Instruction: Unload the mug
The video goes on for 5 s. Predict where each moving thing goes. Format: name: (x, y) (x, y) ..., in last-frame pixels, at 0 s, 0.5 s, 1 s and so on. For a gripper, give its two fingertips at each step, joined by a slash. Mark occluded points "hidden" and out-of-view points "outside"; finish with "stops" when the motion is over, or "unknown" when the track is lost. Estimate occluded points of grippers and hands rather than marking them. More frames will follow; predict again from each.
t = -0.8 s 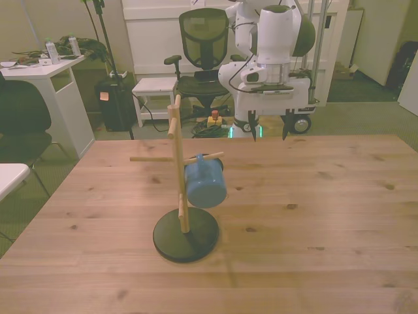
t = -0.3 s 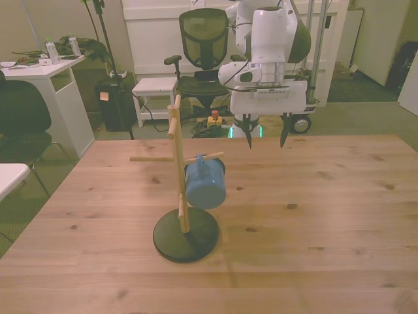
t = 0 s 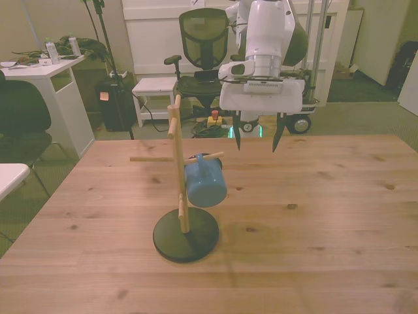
blue mug: (206, 181) (206, 181) (205, 182) (205, 182) (205, 183) (206, 183) (207, 183) (211, 181) (215, 179) (219, 173) (226, 169)
gripper: (242, 147)/(273, 149) (233, 151)/(267, 156) (218, 155)/(252, 162) (211, 177)/(247, 186) (212, 187)/(249, 196) (216, 188)/(248, 196) (223, 190)/(241, 194) (232, 188)/(235, 189) (235, 185)/(235, 185) (239, 180)/(239, 180) (247, 175)/(247, 175)

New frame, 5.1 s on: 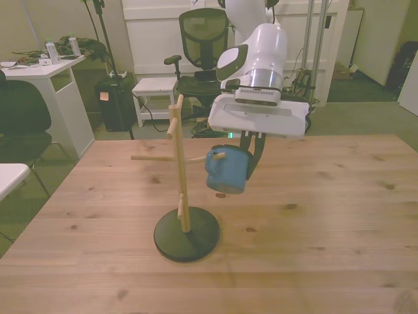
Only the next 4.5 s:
blue mug: (228, 169) (243, 166) (270, 162) (296, 159) (323, 155) (311, 162) (301, 169) (298, 171) stops
gripper: (249, 174)/(249, 174) (265, 170)/(265, 170) (295, 174)/(295, 174) (352, 172)/(352, 172) (335, 154)/(335, 154) (324, 161)/(324, 161) (313, 170)/(313, 170) (312, 171)/(312, 171) (302, 164)/(313, 163) (294, 131)/(316, 132)

